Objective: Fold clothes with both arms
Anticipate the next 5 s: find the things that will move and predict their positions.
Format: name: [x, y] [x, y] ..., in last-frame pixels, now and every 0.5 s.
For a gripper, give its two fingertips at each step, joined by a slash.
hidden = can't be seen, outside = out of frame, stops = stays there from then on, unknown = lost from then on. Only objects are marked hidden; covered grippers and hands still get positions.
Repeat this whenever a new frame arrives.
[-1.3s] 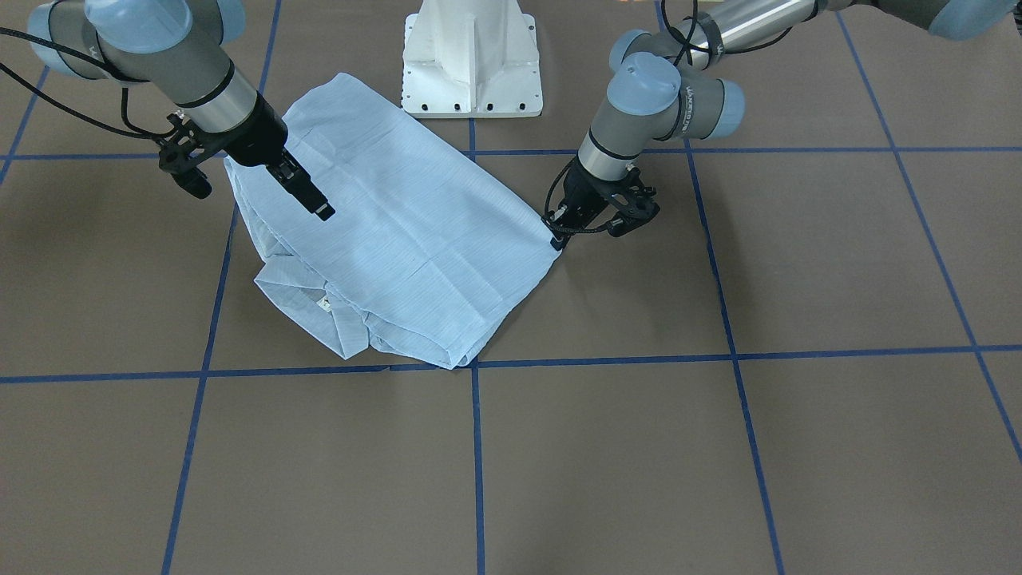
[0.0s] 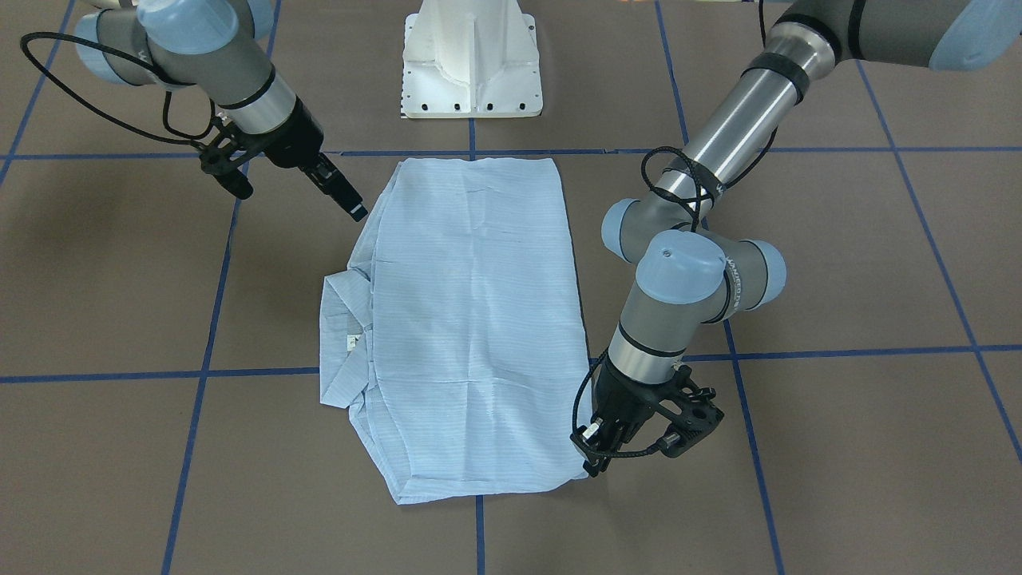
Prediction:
robot's left gripper: [595, 469]/[591, 471] [612, 420]/[581, 435] [619, 407]/[590, 420] [620, 407]/[590, 420] [619, 407]/[590, 420] [619, 406]/[589, 420] [614, 375]/[587, 387] [595, 242]/[574, 251] [570, 183]/[551, 193] [560, 174]/[543, 183] [558, 168]/[542, 177]
robot's right gripper: [363, 217]/[333, 188] [417, 205]/[384, 183] [428, 191]/[397, 169] [426, 197]/[398, 177] [419, 198]/[401, 184] [410, 195]/[403, 190] [403, 185]/[403, 185] [406, 179]/[406, 179] stops

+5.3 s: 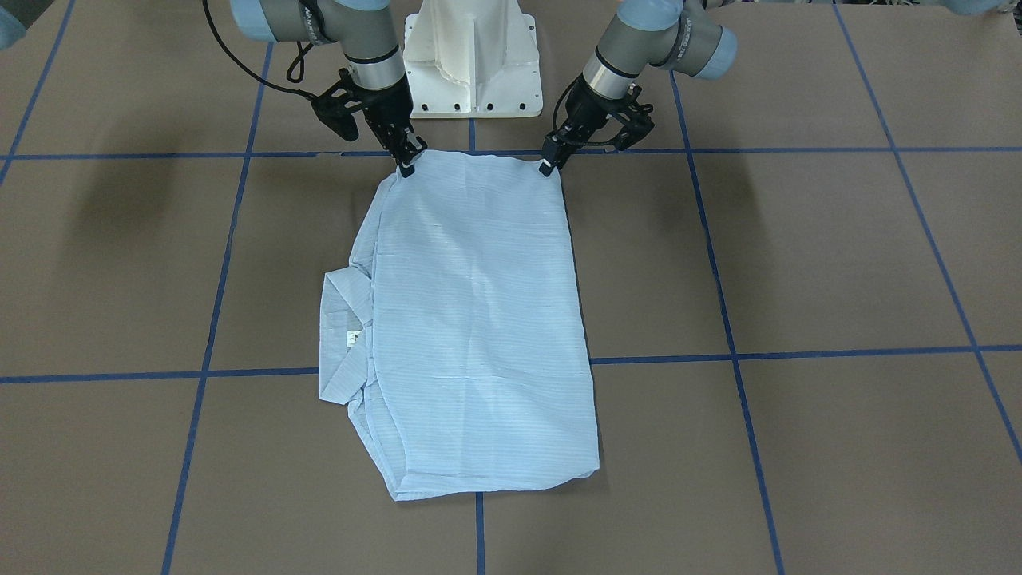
light blue shirt: [466, 327] [463, 307] [460, 287] [458, 281] [458, 296] [455, 318] [453, 340] [452, 359] [452, 367] stops
robot's left gripper: [556, 168]/[541, 176] [545, 168]/[545, 169] [531, 132]/[531, 132] [524, 101]/[523, 101] [539, 209]/[538, 209] [560, 307]/[560, 307] [565, 375]/[564, 375] [601, 423]/[578, 439] [637, 413]/[595, 433] [743, 372]/[692, 370] [951, 332]/[887, 313]
robot's right gripper: [408, 176]/[408, 176] [408, 175]/[408, 175] [406, 145]/[406, 145] [396, 133]/[396, 133] [388, 211]/[388, 211] [389, 302]/[388, 302] [393, 374]/[393, 374] [397, 441]/[387, 434] [343, 475]/[294, 449] [208, 469]/[150, 451] [53, 421]/outside

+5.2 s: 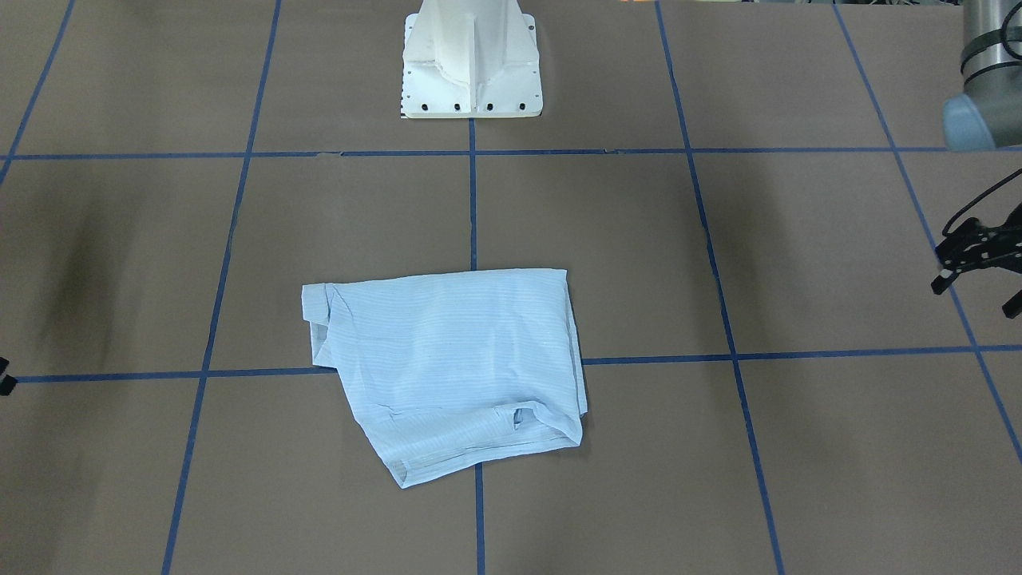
robot's left gripper: [1001, 315]/[935, 293] outside/[1000, 255] outside/[1018, 248] outside outside outside outside outside stops
robot's right gripper: [11, 391]/outside outside outside outside outside outside outside outside outside outside outside

